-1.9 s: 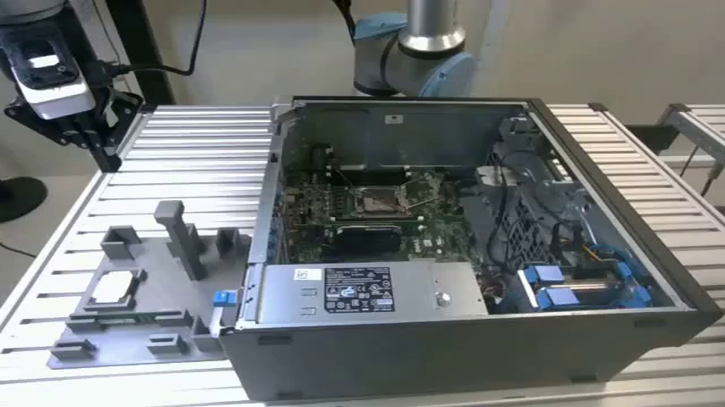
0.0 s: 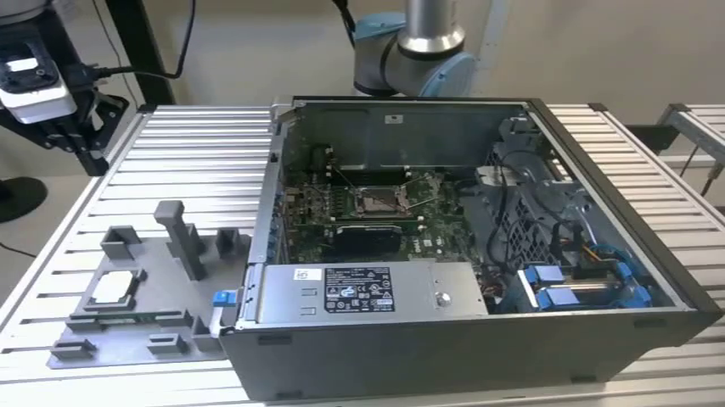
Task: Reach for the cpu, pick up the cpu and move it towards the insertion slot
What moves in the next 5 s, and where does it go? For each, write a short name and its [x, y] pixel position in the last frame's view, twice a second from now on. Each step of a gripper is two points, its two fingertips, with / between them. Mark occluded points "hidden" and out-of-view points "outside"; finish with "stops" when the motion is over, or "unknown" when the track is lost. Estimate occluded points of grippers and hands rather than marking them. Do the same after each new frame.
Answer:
gripper: [99, 170]/[99, 170] [86, 176]/[86, 176] [76, 182]/[76, 182] [72, 184]/[72, 184] [72, 184]/[72, 184] [107, 175]/[23, 177] stops

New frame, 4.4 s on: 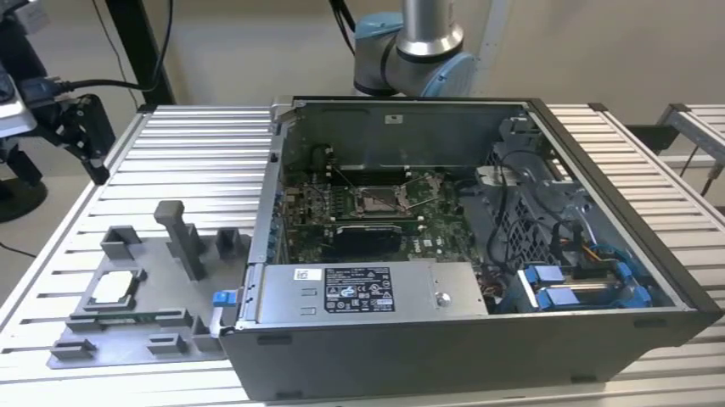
gripper: [107, 176]/[23, 177] [108, 177]/[24, 179] [110, 180]/[26, 182] [110, 181]/[27, 183] [113, 185]/[31, 188] [116, 191]/[35, 193] [118, 196]/[39, 198] [121, 200]/[42, 203] [123, 204]/[46, 207] [125, 208]/[49, 211] [127, 212]/[52, 215]

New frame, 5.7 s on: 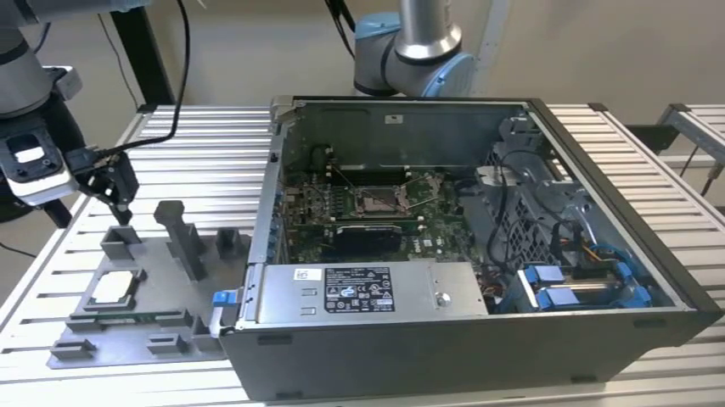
gripper: [129, 216]/[55, 219] [131, 219]/[57, 222] [132, 221]/[58, 224] [132, 223]/[59, 226] [133, 226]/[60, 229] [134, 228]/[61, 231] [135, 231]/[63, 234] [136, 234]/[65, 237] [137, 237]/[67, 240] [138, 239]/[68, 242] [139, 242]/[70, 245]

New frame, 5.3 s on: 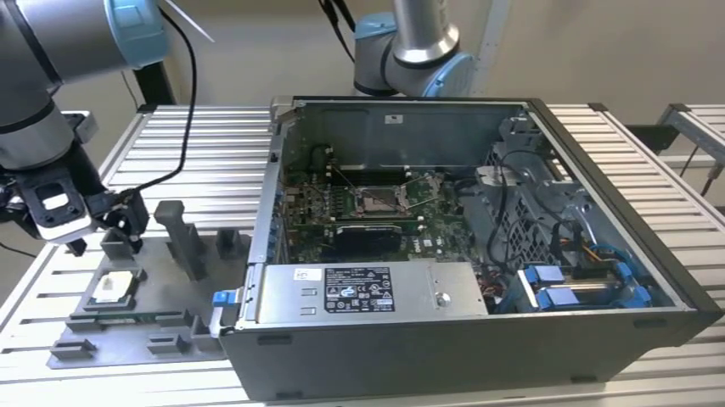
gripper: [139, 244]/[70, 248] [138, 254]/[68, 258] [137, 264]/[67, 268] [139, 269]/[70, 273] [141, 273]/[73, 277] [142, 275]/[75, 279] stops

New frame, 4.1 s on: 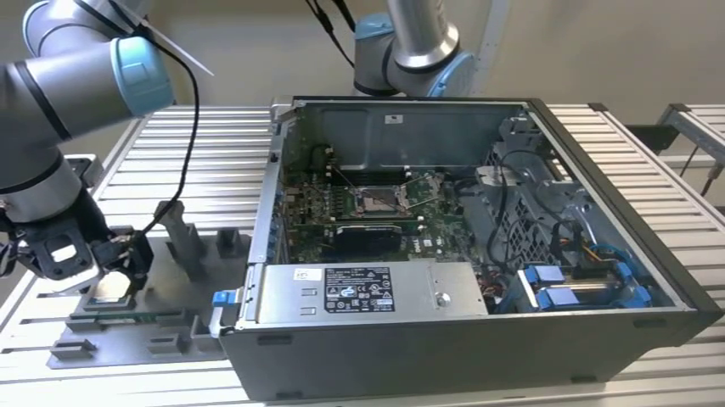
square silver CPU chip: [112, 287] [112, 287] [112, 287] [112, 287] [112, 287] [112, 287] [108, 282] [101, 273] [94, 267] [89, 261] [85, 256]
gripper: [143, 280]/[76, 284] [144, 281]/[76, 285] [144, 281]/[76, 285] [114, 287]/[114, 287] [114, 287]/[114, 287] [114, 287]/[114, 287] [111, 284]/[111, 284] [105, 276]/[105, 276] [100, 269]/[100, 269] [97, 264]/[97, 264] [94, 261]/[94, 261]

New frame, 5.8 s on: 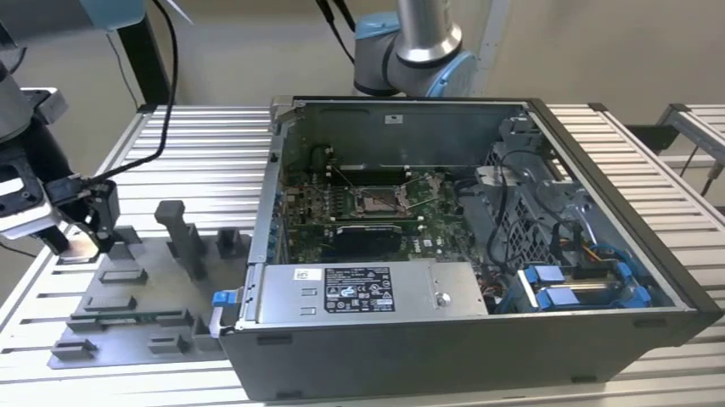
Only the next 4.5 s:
square silver CPU chip: [78, 248] [72, 241] [67, 234] [61, 227] [53, 218] [44, 207] [30, 191] [22, 181] [17, 174] [14, 169]
gripper: [86, 250]/[86, 250] [81, 243]/[81, 243] [75, 236]/[75, 236] [70, 229]/[70, 229] [64, 221]/[64, 221] [55, 209]/[55, 209] [46, 197]/[46, 197] [37, 185]/[37, 185] [29, 174]/[29, 174] [28, 172]/[28, 172]

